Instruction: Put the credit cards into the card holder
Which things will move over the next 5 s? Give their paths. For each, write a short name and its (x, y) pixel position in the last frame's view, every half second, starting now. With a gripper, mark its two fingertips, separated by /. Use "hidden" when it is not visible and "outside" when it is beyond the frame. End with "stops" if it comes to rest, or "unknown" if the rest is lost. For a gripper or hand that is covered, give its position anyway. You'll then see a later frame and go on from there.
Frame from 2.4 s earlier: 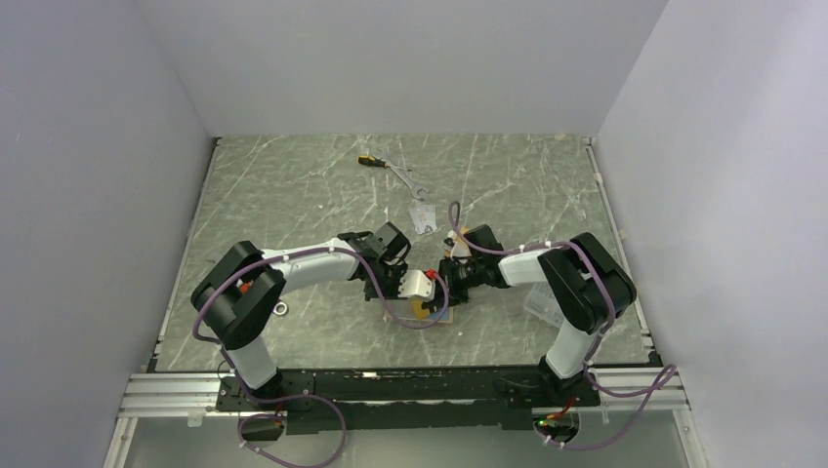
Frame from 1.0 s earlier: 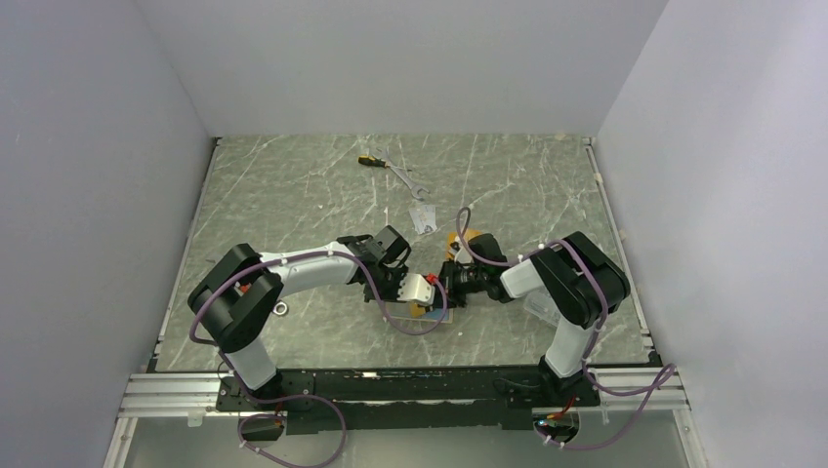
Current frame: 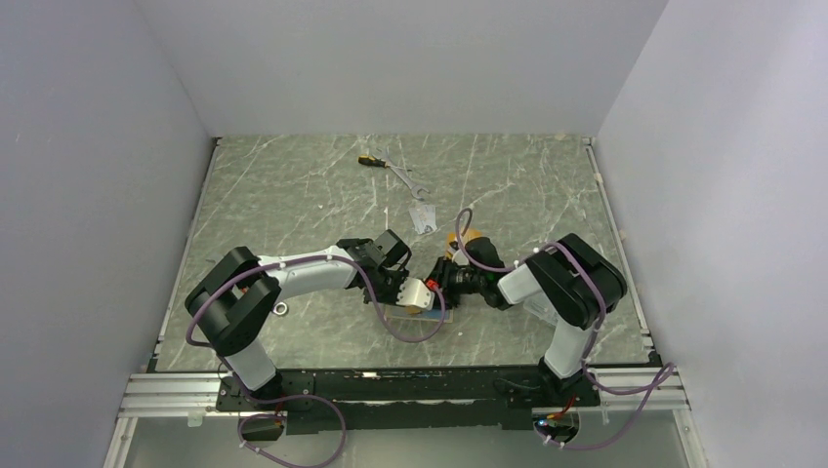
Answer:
robot's right gripper: (411, 298)/(416, 303) (412, 294)/(425, 300) (416, 299)/(429, 304) (420, 304)/(434, 308) (429, 308)/(438, 310) (434, 311)/(435, 312) (432, 310)/(433, 311) (420, 310)/(422, 311) (427, 307)/(432, 310) (437, 304)/(438, 304) (424, 307)/(424, 307)

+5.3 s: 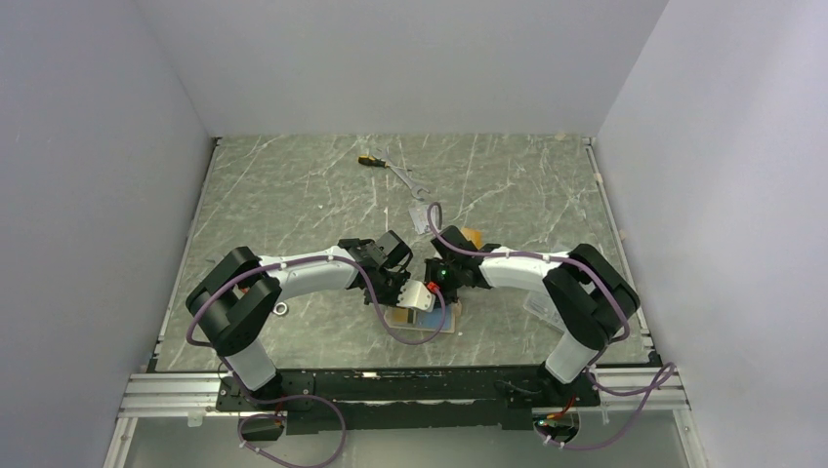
silver card: (423, 219) (423, 219) (423, 219) (423, 219) (423, 219) (421, 221) (406, 238) stops
robot's left gripper: (388, 300)/(388, 300) (388, 301)/(388, 301) (383, 251)/(383, 254) (399, 220)/(402, 223) (393, 225)/(396, 228) (379, 213)/(382, 216) (376, 221)/(379, 224) (389, 231)/(391, 234) (390, 225)/(391, 228) (383, 231)/(385, 233) (364, 224)/(365, 226)
robot's right gripper: (418, 308)/(418, 308) (421, 304)/(422, 304) (443, 227)/(456, 233) (438, 193)/(452, 199) (421, 190)/(438, 193) (415, 204)/(431, 205) (406, 231)/(420, 232) (431, 235)/(437, 236) (425, 237)/(428, 238) (410, 219)/(414, 220) (376, 238)/(380, 238)

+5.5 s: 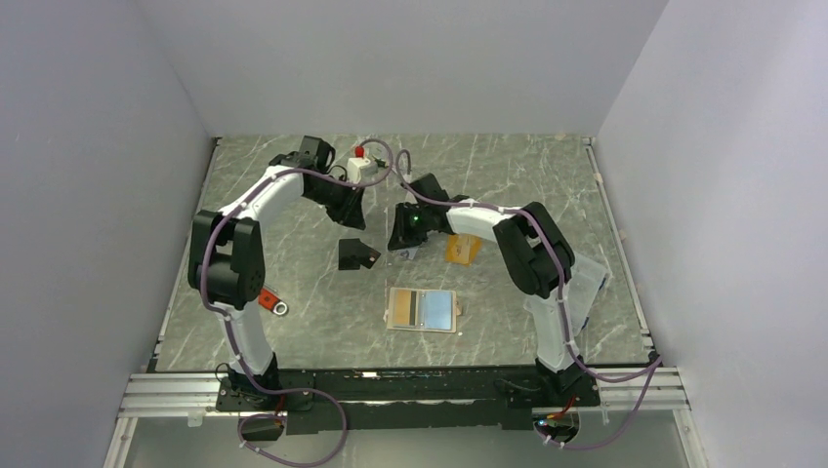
robot's left gripper: (365, 226)/(366, 227) (378, 234)/(379, 236) (397, 237)/(397, 238) (404, 241)/(405, 243) (404, 244)/(404, 245) (404, 247)/(404, 248) (400, 254)/(400, 255) stops
robot's right gripper: (390, 247)/(393, 247) (396, 227)/(399, 227) (409, 227)/(412, 228) (422, 228)/(425, 230) (425, 223)/(429, 226) (428, 231)/(435, 235) (424, 238)/(431, 243) stops

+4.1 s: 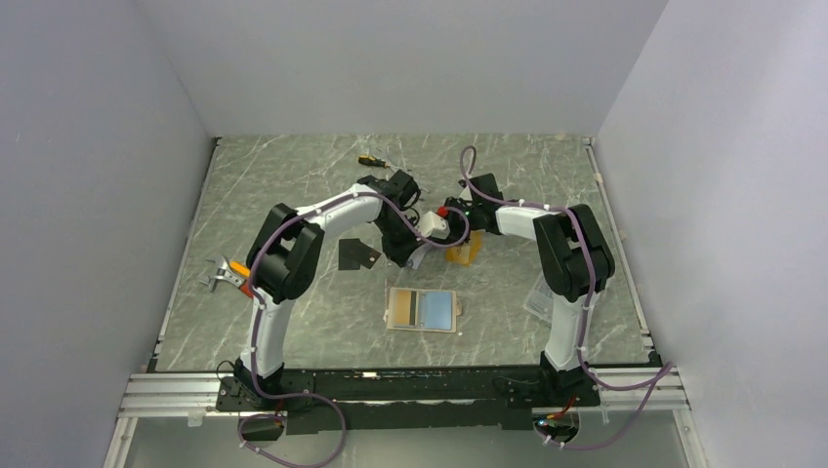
silver card: (417, 252) (416, 252) (415, 251) (415, 251) (415, 251) (415, 250) (414, 250) (410, 246) (409, 241) (411, 230) (411, 221)
silver card: hidden hidden hidden hidden hidden hidden hidden hidden (407, 244) (410, 233) (408, 224)
robot's left gripper: (404, 266)/(404, 266) (403, 257)/(403, 257) (402, 260)/(402, 260) (402, 261)/(402, 261) (402, 261)/(402, 261) (402, 261)/(402, 261) (402, 261)/(402, 261) (401, 262)/(401, 262) (386, 214)/(389, 222) (388, 213)/(391, 218) (396, 219)/(395, 222)
robot's right gripper: (427, 238)/(433, 241) (428, 241)/(434, 244) (428, 241)/(434, 244) (426, 240)/(431, 244) (424, 242)/(429, 246) (427, 242)/(432, 246) (417, 245)/(421, 250) (414, 247)/(415, 248) (416, 243)/(416, 244) (421, 225)/(421, 225) (417, 221)/(417, 221)

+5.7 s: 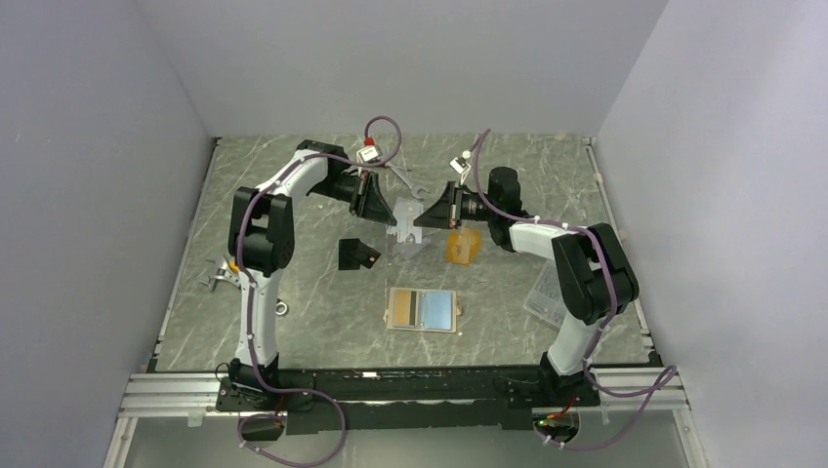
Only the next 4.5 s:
silver card: (409, 220) (395, 219) (393, 203) (398, 206) (399, 209) (399, 210) (403, 212) (411, 212) (438, 254) (462, 295)
silver card: (405, 224) (413, 245) stops
robot's left gripper: (397, 222)/(397, 222) (387, 223)/(387, 223) (387, 205)/(387, 205) (392, 211)/(392, 211) (391, 209)/(389, 212) (391, 202)/(388, 207) (392, 211)/(390, 213) (391, 213)/(390, 215) (382, 194)/(389, 229) (329, 178)/(351, 214)
robot's right gripper: (413, 223)/(414, 223) (418, 231)/(418, 231) (419, 236)/(421, 238) (406, 215)/(412, 213) (399, 212)/(399, 212) (388, 221)/(388, 221) (396, 226)/(397, 226) (412, 218)/(412, 218) (434, 255)/(434, 255) (462, 294)/(463, 294)

